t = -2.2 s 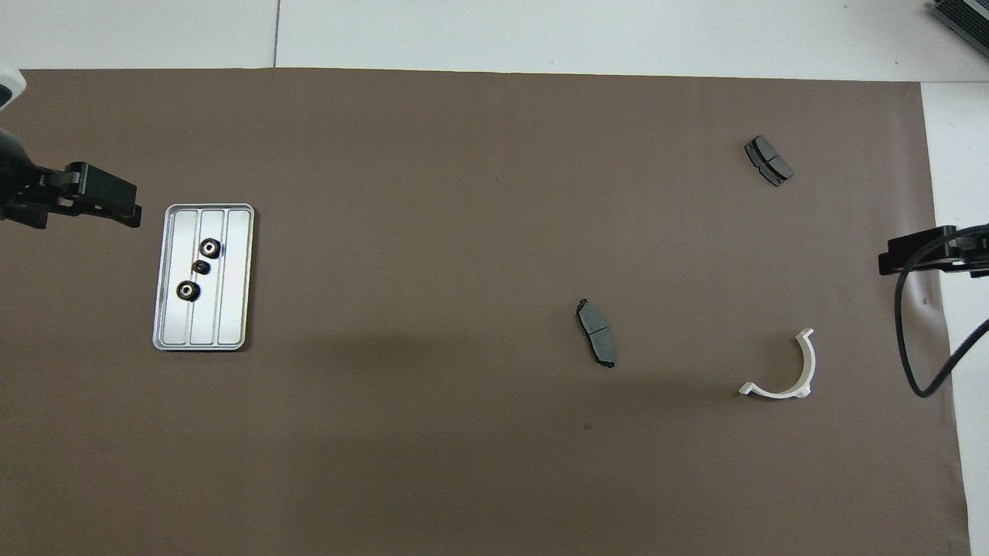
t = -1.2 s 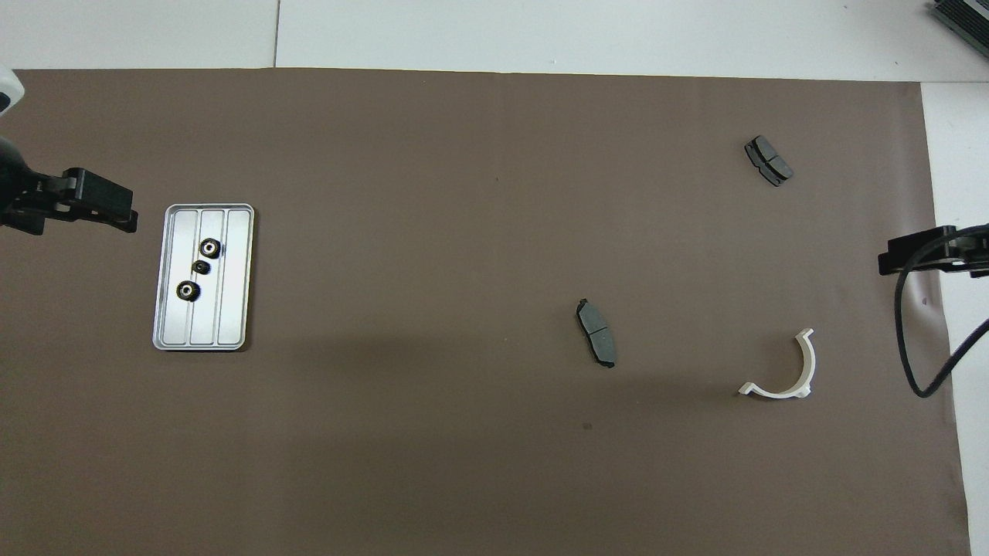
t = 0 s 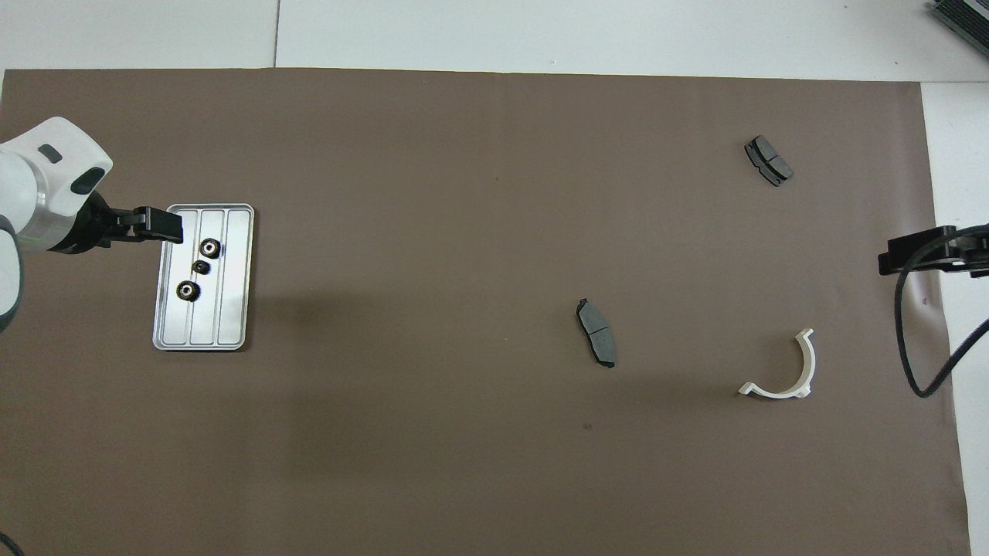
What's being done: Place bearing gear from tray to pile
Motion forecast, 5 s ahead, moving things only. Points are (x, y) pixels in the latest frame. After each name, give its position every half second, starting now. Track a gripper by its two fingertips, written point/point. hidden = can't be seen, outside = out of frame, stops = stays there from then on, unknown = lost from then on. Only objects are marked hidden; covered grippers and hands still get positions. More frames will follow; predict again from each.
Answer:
robot's left gripper: (187, 244)/(123, 243) (202, 262)/(143, 259) (197, 267)/(147, 263) (205, 274)/(160, 268) (207, 282)/(166, 275) (205, 286)/(168, 278) (192, 290)/(158, 279) (197, 293)/(167, 283) (196, 293)/(172, 285) stops

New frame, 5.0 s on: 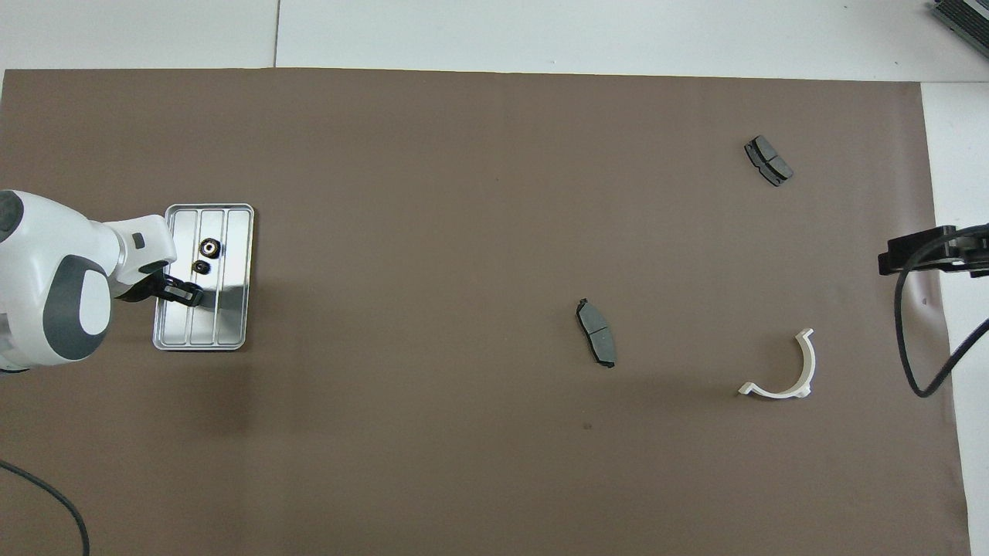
black bearing gear: (190, 290) (251, 266) (376, 273) (428, 280) hidden hidden (494, 286) (494, 286) (494, 286) hidden hidden
robot's left gripper: (194, 288)/(176, 281) (258, 267)/(237, 263) (366, 280)/(345, 282) (468, 279)/(447, 284) (505, 272)/(485, 276) (515, 275)/(481, 282) (464, 250)/(419, 258) (328, 231)/(284, 228) (236, 227)/(200, 213) (203, 238)/(175, 219) (207, 243)/(180, 224)
robot's right gripper: (973, 265)/(886, 263) (973, 265)/(886, 263) (986, 267)/(900, 263) outside/(908, 262) (975, 258)/(891, 253) (890, 220)/(813, 222) (778, 211)/(710, 210) (634, 228)/(573, 224) (544, 262)/(488, 262) (526, 281)/(474, 283) (518, 288)/(486, 291)

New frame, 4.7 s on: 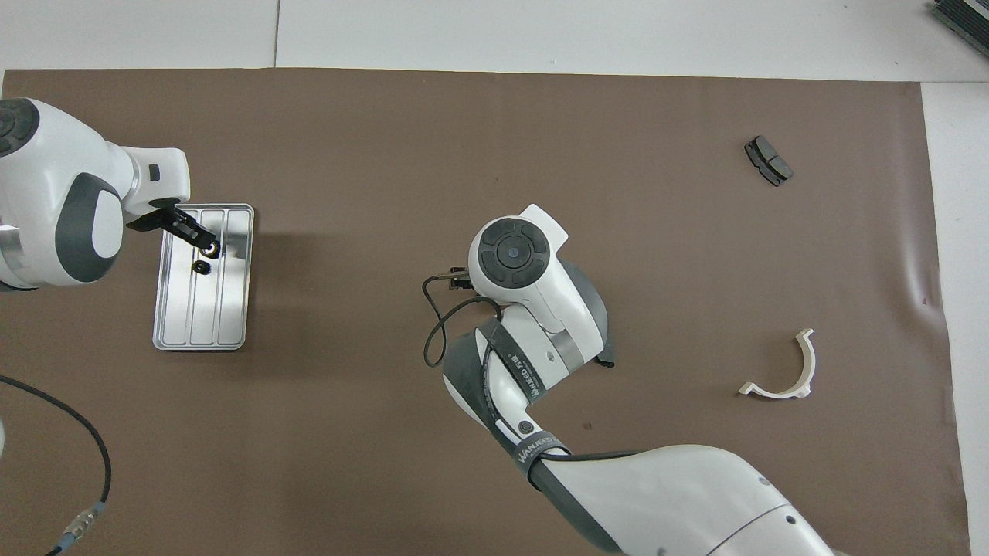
black bearing gear: (210, 247) (210, 247) (210, 247) (210, 247) (211, 247) (260, 240) (390, 259) (479, 276) hidden hidden (470, 293)
robot's left gripper: (204, 242)/(177, 224) (211, 245)/(185, 226) (217, 250)/(192, 232) (213, 247)/(197, 236) (213, 247)/(197, 236) (254, 240)/(235, 233) (380, 258)/(359, 258) (463, 284)/(442, 287) (486, 283)/(458, 287) (467, 264)/(428, 271) (320, 234)/(287, 232)
robot's right gripper: (520, 284)/(480, 287) (518, 289)/(485, 291) (508, 291)/(489, 293) (517, 278)/(498, 279) (662, 229)/(641, 231) (765, 233)/(746, 236) (767, 234)/(749, 235) (784, 223)/(736, 227) (800, 214)/(743, 219) (725, 225)/(666, 226) (586, 264)/(528, 265)

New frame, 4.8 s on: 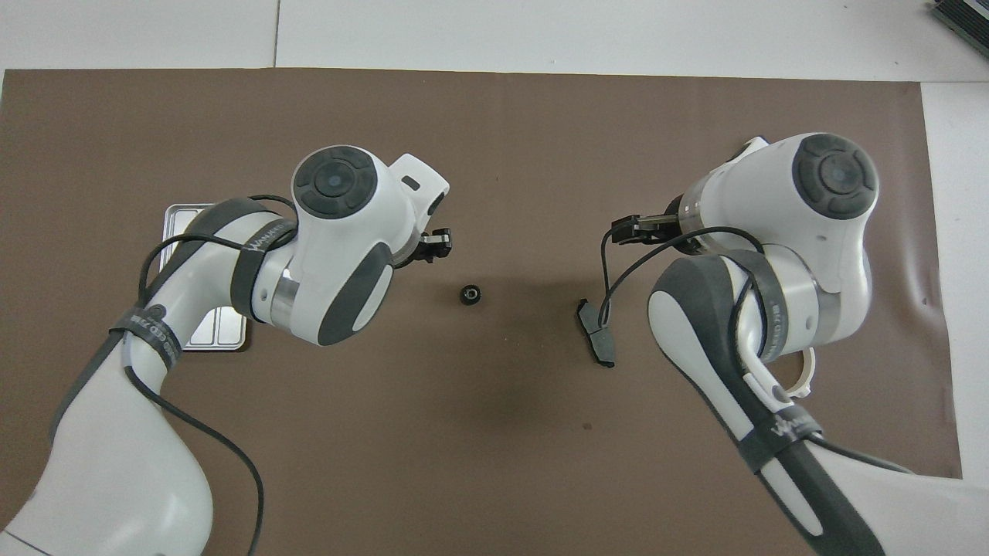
small black bearing gear: hidden (201, 267) (201, 267) (201, 267) (201, 267) (201, 267) (201, 267) (201, 267) (201, 267) (199, 266) (248, 258)
robot's left gripper: (369, 241)/(335, 242) (244, 234)/(213, 226) (219, 245)/(190, 234) (209, 253)/(182, 239) (202, 264)/(178, 250) (202, 266)/(180, 253) (205, 268)/(185, 256) (204, 269)/(188, 259) (202, 269)/(190, 262) (198, 262)/(187, 255) (255, 243)/(241, 239)
robot's right gripper: (631, 253)/(572, 254) (524, 280)/(467, 278) (503, 283)/(449, 282) (499, 296)/(451, 296) (492, 296)/(459, 296) (486, 293)/(462, 293) (486, 291)/(466, 291) (602, 241)/(580, 241) (732, 250)/(711, 253) (749, 272)/(729, 275) (752, 277)/(715, 283)

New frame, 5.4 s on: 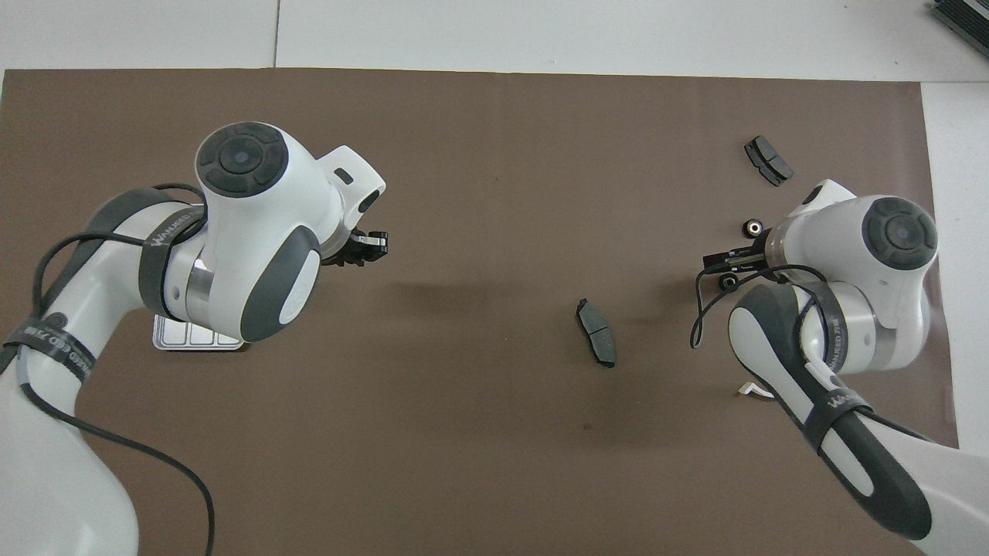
small black bearing gear: (376, 246) (464, 281) hidden hidden (448, 309) (448, 309) hidden hidden hidden hidden hidden
robot's left gripper: (358, 255)/(343, 256) (447, 292)/(431, 293) (486, 293)/(441, 297) (403, 238)/(354, 244) (233, 211)/(174, 214) (84, 238)/outside (27, 263)/outside (84, 250)/outside (99, 255)/(13, 256) (99, 263)/(13, 263) (97, 264)/(11, 265)
robot's right gripper: (772, 252)/(717, 261) (794, 221)/(732, 224) (747, 228)/(683, 226) (666, 245)/(603, 243) (545, 280)/(487, 275) (489, 294)/(436, 290) (474, 297)/(438, 295) (471, 307)/(436, 306) (470, 308)/(440, 307) (462, 309)/(449, 308) (467, 306)/(454, 306)

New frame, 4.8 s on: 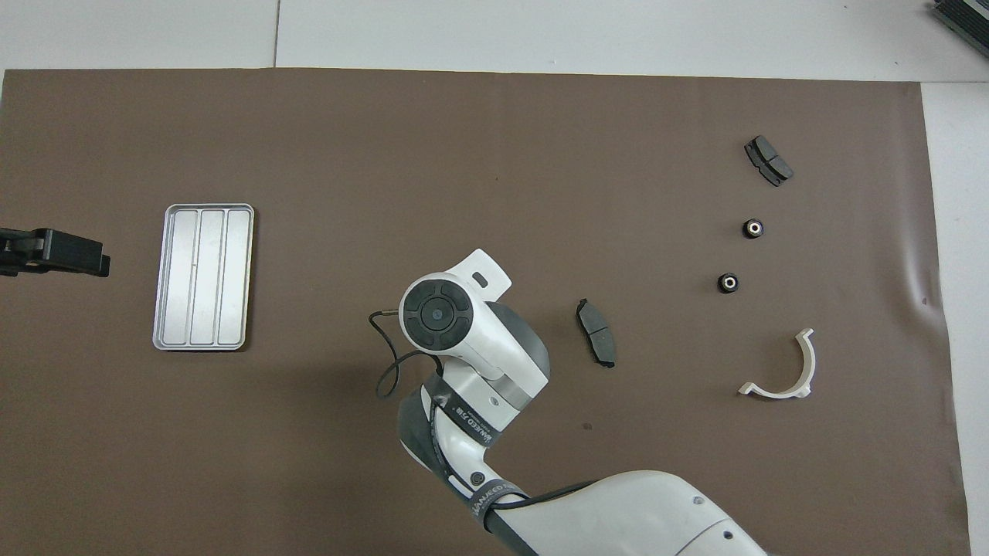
robot's left gripper: (97, 264)/(11, 265) (98, 264)/(11, 265) (98, 264)/(11, 265) (98, 264)/(11, 265) (97, 264)/(11, 265) (85, 265)/outside (59, 265)/outside (67, 268)/outside stops
robot's right gripper: (463, 309)/(449, 309) (529, 265)/(514, 263) (689, 202)/(674, 202) (727, 211)/(713, 212) (717, 220)/(704, 220) (737, 209)/(696, 209) (815, 203)/(751, 198) (891, 247)/(814, 240) (939, 259)/(853, 256) stops

